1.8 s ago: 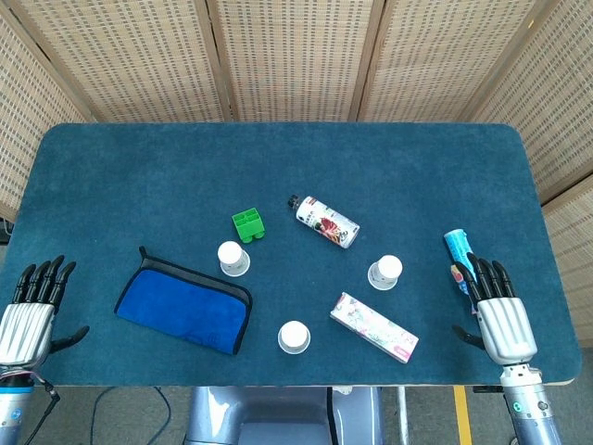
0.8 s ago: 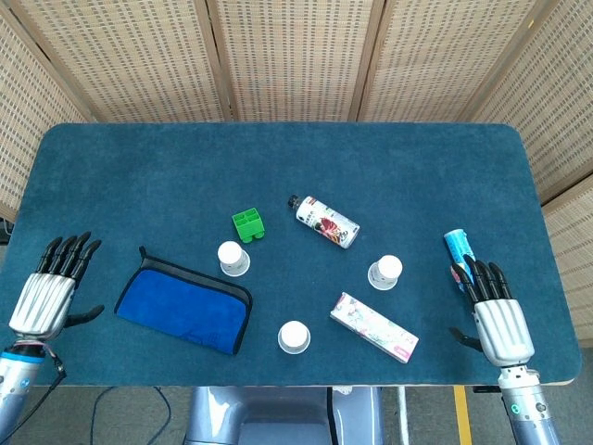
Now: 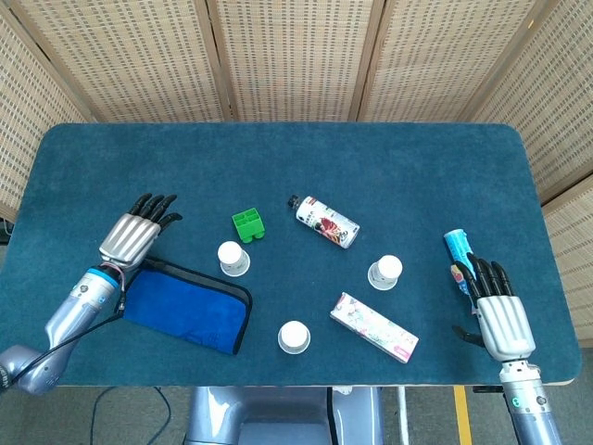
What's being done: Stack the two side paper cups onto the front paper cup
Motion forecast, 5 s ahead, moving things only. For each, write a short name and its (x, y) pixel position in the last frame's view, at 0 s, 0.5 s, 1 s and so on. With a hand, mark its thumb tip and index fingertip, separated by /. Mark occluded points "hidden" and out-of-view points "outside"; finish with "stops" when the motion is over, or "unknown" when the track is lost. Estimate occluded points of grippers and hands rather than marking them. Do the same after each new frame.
white paper cup: (233, 258) (233, 258) (233, 258) (232, 259) (247, 270) (276, 293) (293, 319) (290, 326) (290, 330) stops
left robot hand: (182, 218)/(176, 196) (199, 256)/(216, 215) (212, 270)/(234, 228) (218, 272)/(239, 235) (232, 280)/(253, 247) (257, 302)/(283, 272) (273, 328)/(301, 299) (273, 336)/(300, 307) (274, 340)/(302, 311) (272, 339)/(304, 310) (266, 333)/(302, 296)
right robot hand: (454, 327)/(456, 261) (460, 321)/(466, 256) (466, 317)/(474, 252) (469, 314)/(479, 249) (471, 313)/(482, 248) (473, 311)/(485, 247) stops

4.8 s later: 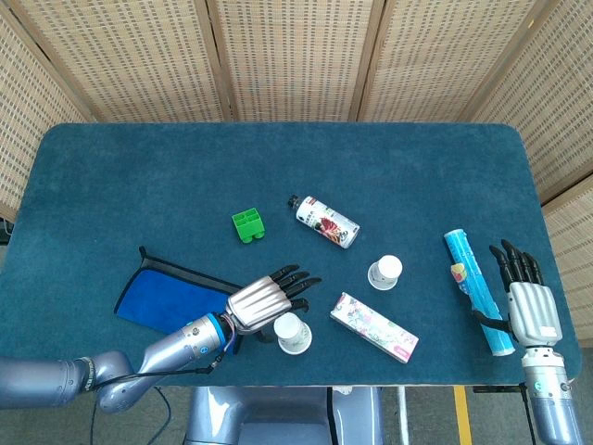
white paper cup: (385, 272) (385, 272) (385, 272) (385, 272) (385, 272) (385, 272) (384, 274) (361, 276) (322, 299) (310, 314) (312, 323)
left robot hand: (271, 339)/(307, 309) (258, 323)/(295, 276) (194, 313)/(212, 254) (127, 315)/(126, 251) (118, 314)/(114, 250) (120, 314)/(115, 251) (121, 316)/(119, 253) (121, 316)/(117, 252) (117, 315)/(112, 251) stops
right robot hand: (473, 311)/(490, 246) (473, 311)/(489, 246) (456, 307)/(463, 247) (426, 300)/(420, 247) (385, 296)/(367, 248) (389, 284)/(378, 246) (387, 287)/(380, 258) (368, 291)/(359, 260) (334, 315)/(318, 283) (322, 330)/(305, 298) (322, 340)/(306, 308)

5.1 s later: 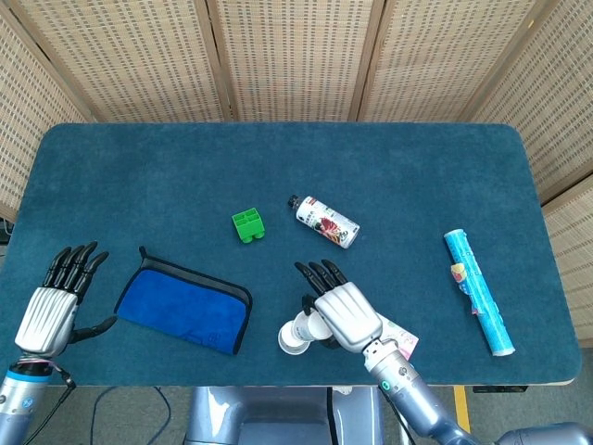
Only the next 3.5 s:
white paper cup: (312, 325) (307, 330) (305, 335) (299, 329) (294, 332) (291, 335) stops
right robot hand: (322, 342)/(307, 310) (315, 347)/(299, 315) (313, 351)/(296, 320) (307, 346)/(291, 314) (303, 348)/(287, 317) (308, 342)/(292, 306) (331, 322)/(316, 271) (404, 320)/(395, 258)

